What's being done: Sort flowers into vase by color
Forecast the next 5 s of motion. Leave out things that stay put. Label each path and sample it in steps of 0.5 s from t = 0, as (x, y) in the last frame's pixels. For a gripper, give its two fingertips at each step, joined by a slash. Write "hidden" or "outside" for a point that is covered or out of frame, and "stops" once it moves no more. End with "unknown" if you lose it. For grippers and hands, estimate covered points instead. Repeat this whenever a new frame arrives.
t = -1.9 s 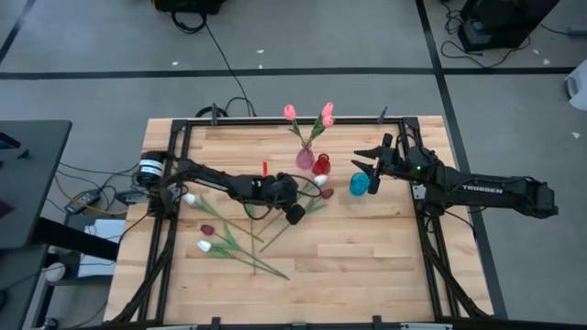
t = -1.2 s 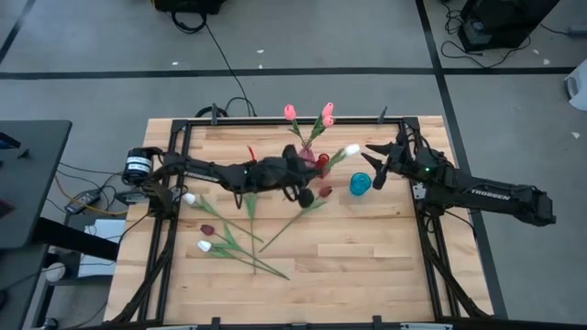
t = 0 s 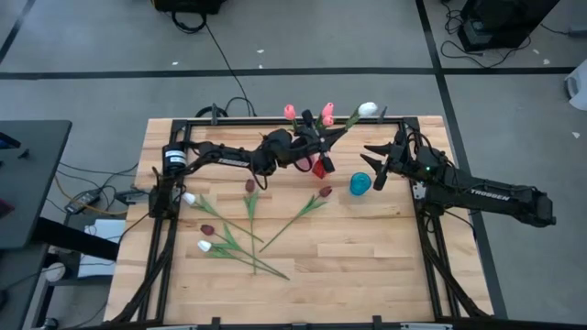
white tulip: (346, 131) (348, 135) (346, 139) (348, 145) stops
dark red tulip: (300, 215) (300, 215) (300, 215) (300, 215) (300, 215) (300, 215) (304, 214) (324, 208) (344, 202) (354, 168) (362, 166)
robot's left gripper: (346, 130)/(346, 130) (346, 135)/(346, 135) (342, 140)/(343, 142) (338, 146)/(341, 154) (317, 185)/(321, 192) (299, 209)/(303, 216) (295, 212)/(299, 218) (313, 215)/(313, 215) (344, 200)/(344, 200) (357, 167)/(357, 167) (374, 162)/(374, 162)
robot's right gripper: (360, 155)/(364, 147) (360, 155)/(364, 147) (360, 155)/(364, 147) (360, 156)/(364, 148) (360, 157)/(364, 149) (363, 157)/(367, 149) (368, 157)/(371, 149) (369, 156)/(372, 148) (387, 147)/(391, 140) stops

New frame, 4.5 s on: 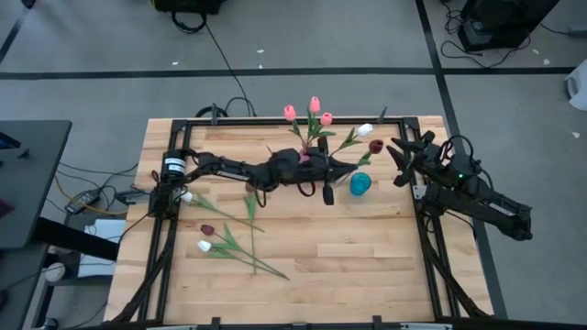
dark red tulip: (354, 168) (362, 166) (370, 165) (376, 165) (380, 166) (382, 163) (382, 160) (382, 157) stops
robot's left gripper: (357, 167)/(357, 167) (374, 162)/(374, 162) (374, 159)/(374, 159) (373, 166)/(374, 171) (372, 174)/(374, 183) (358, 198)/(359, 203) (333, 201)/(333, 204) (321, 202)/(321, 204) (309, 205)/(309, 208) (306, 206)/(306, 209) (305, 217)/(305, 220)
robot's right gripper: (386, 147)/(391, 139) (386, 147)/(391, 140) (386, 147)/(391, 140) (386, 147)/(391, 140) (386, 148)/(390, 140) (385, 149)/(389, 142) (402, 125)/(409, 121) (377, 144)/(378, 134) (356, 177)/(358, 169) (360, 206)/(362, 200) (367, 207)/(375, 198)

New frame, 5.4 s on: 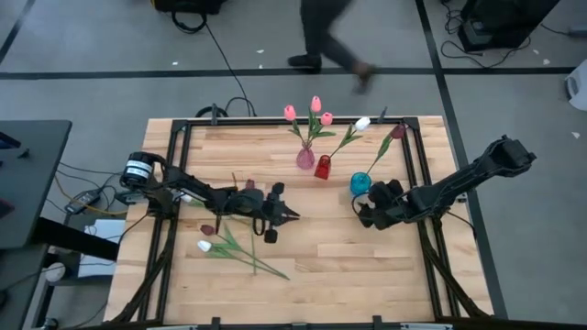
dark red tulip: (382, 154) (365, 138) (351, 125) (351, 127) (352, 127) (354, 128) (354, 128) (355, 128) (355, 133) (356, 138) (357, 144)
blue vase: (360, 184) (354, 177) (348, 168) (341, 159) (346, 157) (353, 160) (355, 160) (354, 160) (366, 165) (381, 170) (395, 175)
robot's left gripper: (300, 215)/(300, 218) (296, 209)/(296, 212) (296, 209)/(296, 212) (294, 207)/(294, 210) (292, 209)/(292, 211) (291, 209)/(291, 212) (292, 208)/(292, 211) stops
robot's right gripper: (358, 203)/(370, 192) (354, 189)/(364, 180) (353, 187)/(361, 178) (344, 196)/(353, 187) (355, 167)/(366, 160) (354, 142)/(365, 138) (352, 136)/(361, 133) (350, 136)/(360, 132) (356, 135)/(356, 134) (358, 138)/(359, 138) (355, 151)/(355, 150)

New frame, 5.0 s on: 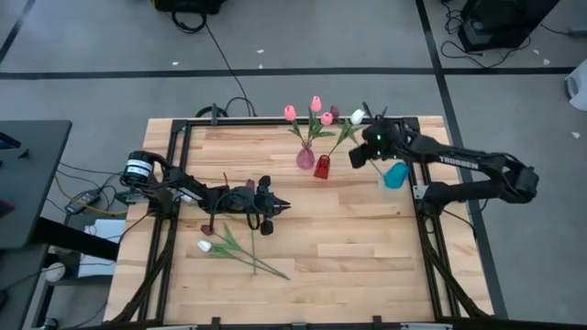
white tulip: (343, 137) (336, 153) stops
dark red tulip: (357, 144) (345, 178) (343, 188) stops
pink vase with pink tulips: (307, 137) (307, 137) (307, 137) (307, 136) (309, 136) (309, 135) (289, 131) (257, 130) stops
robot's left gripper: (290, 205)/(290, 207) (290, 205)/(290, 208) (290, 179)/(291, 182) (296, 146)/(303, 159) (306, 138)/(314, 150) (308, 142)/(311, 146) (291, 140)/(295, 145) (260, 138)/(265, 142) (256, 139)/(264, 147) (255, 155)/(262, 165) (297, 174)/(301, 185)
robot's right gripper: (355, 151)/(355, 150) (351, 181)/(354, 178) (346, 172)/(352, 165) (347, 172)/(353, 165) (343, 176)/(348, 168) stops

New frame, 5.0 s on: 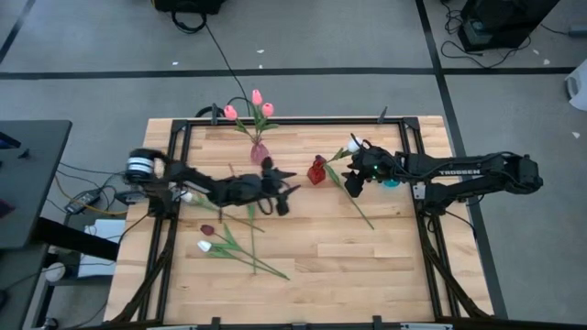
white tulip: (338, 157) (338, 157) (338, 158) (336, 157) (328, 143) (318, 126) (321, 134) stops
red vase: (316, 172) (317, 172) (317, 171) (316, 167) (308, 155) (299, 149) (301, 156) stops
robot's left gripper: (297, 174)/(301, 185) (312, 161)/(320, 175) (314, 152)/(322, 167) (320, 155)/(326, 168) (309, 146)/(313, 151) (299, 141)/(307, 148) (295, 149)/(306, 160) (291, 176)/(298, 189) (283, 182)/(289, 196) stops
robot's right gripper: (342, 175)/(347, 168) (347, 180)/(352, 173) (345, 178)/(350, 171) (344, 178)/(349, 171) (344, 179)/(349, 171) (345, 180)/(350, 172) (352, 179)/(358, 171) (376, 191)/(376, 180) (389, 194)/(382, 183) (395, 192)/(385, 181) (394, 185)/(387, 178)

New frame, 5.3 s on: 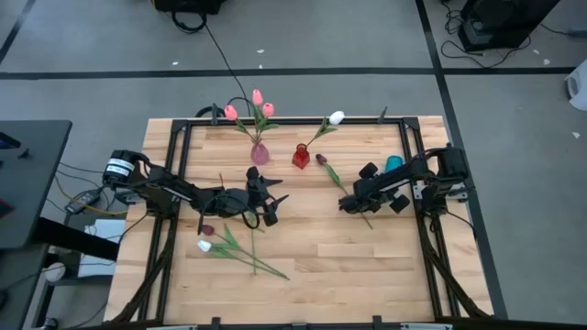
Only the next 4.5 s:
robot's right gripper: (392, 182)/(389, 180) (373, 185)/(373, 184) (393, 187)/(381, 176) (397, 188)/(387, 180) (394, 180)/(389, 177) (386, 178)/(386, 178) (385, 180)/(381, 175) (400, 178)/(390, 170) (409, 168)/(404, 161) (410, 169)/(398, 154)

